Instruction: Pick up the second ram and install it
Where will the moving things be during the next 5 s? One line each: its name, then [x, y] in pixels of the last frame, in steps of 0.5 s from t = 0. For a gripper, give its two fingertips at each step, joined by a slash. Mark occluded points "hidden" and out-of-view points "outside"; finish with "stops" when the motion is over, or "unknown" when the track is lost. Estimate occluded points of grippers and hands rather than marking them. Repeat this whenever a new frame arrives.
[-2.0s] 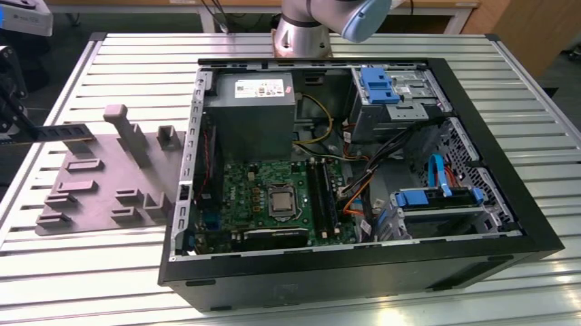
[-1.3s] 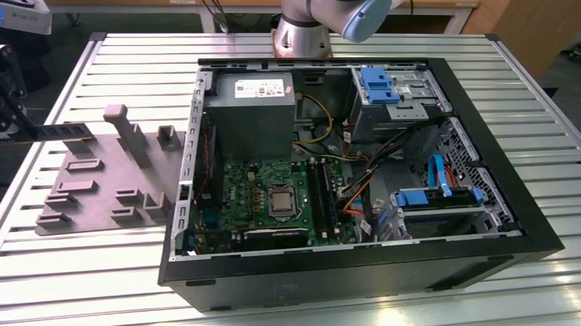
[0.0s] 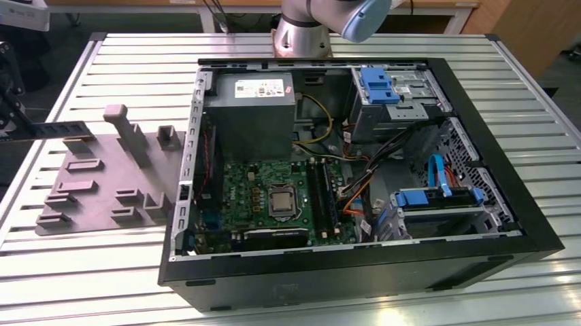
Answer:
RAM stick: [33, 132] [32, 131] [31, 130] [31, 129] [30, 129] [29, 128] [28, 126] [27, 124] [26, 123] [24, 121] [23, 119]
gripper: [36, 151]/[35, 154] [36, 150]/[35, 153] [35, 150]/[34, 152] [34, 149]/[33, 152] [34, 148]/[33, 151] [33, 147]/[32, 150] [32, 146]/[31, 149] [31, 145]/[30, 147] [30, 143]/[29, 146] stops

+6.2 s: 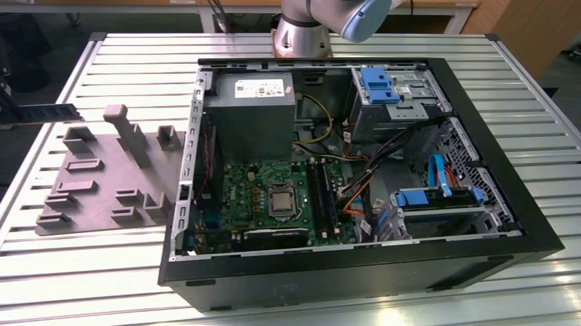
RAM stick: [19, 114] [18, 112] [17, 110] [15, 108] [15, 107] [17, 107] [20, 107] [22, 107] [25, 107] stops
gripper: [24, 137]/[23, 139] [22, 135]/[21, 137] [20, 133]/[19, 135] [19, 131]/[17, 133] [19, 130]/[17, 133] [21, 130]/[19, 133] [23, 130]/[22, 133] [26, 130]/[25, 133] [29, 130]/[28, 133] stops

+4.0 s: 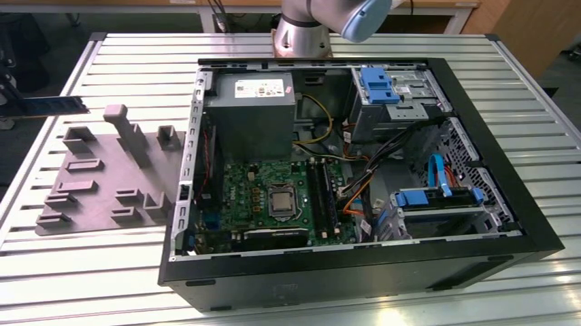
RAM stick: [25, 107] [28, 107] [30, 107] [32, 107] [34, 107] [35, 107] [37, 107] [39, 107] [41, 107] stops
gripper: [29, 130]/[28, 133] [31, 130]/[30, 132] [33, 130]/[32, 132] [35, 130]/[34, 132] [37, 130]/[36, 132] [39, 129]/[37, 132] [40, 129]/[39, 132] [42, 129]/[41, 132] [44, 129]/[43, 132] stops

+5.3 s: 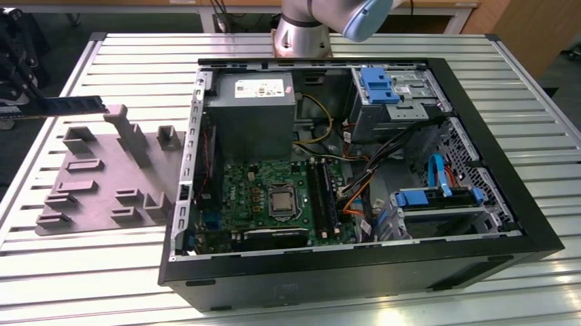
RAM stick: [45, 107] [47, 107] [49, 107] [50, 107] [52, 107] [54, 107] [55, 107] [57, 107] stops
gripper: [48, 129]/[47, 132] [49, 129]/[48, 132] [51, 129]/[50, 131] [53, 129]/[52, 131] [54, 129]/[53, 131] [56, 129]/[55, 131] [58, 128]/[57, 131] [60, 128]/[59, 131] [61, 128]/[60, 131] stops

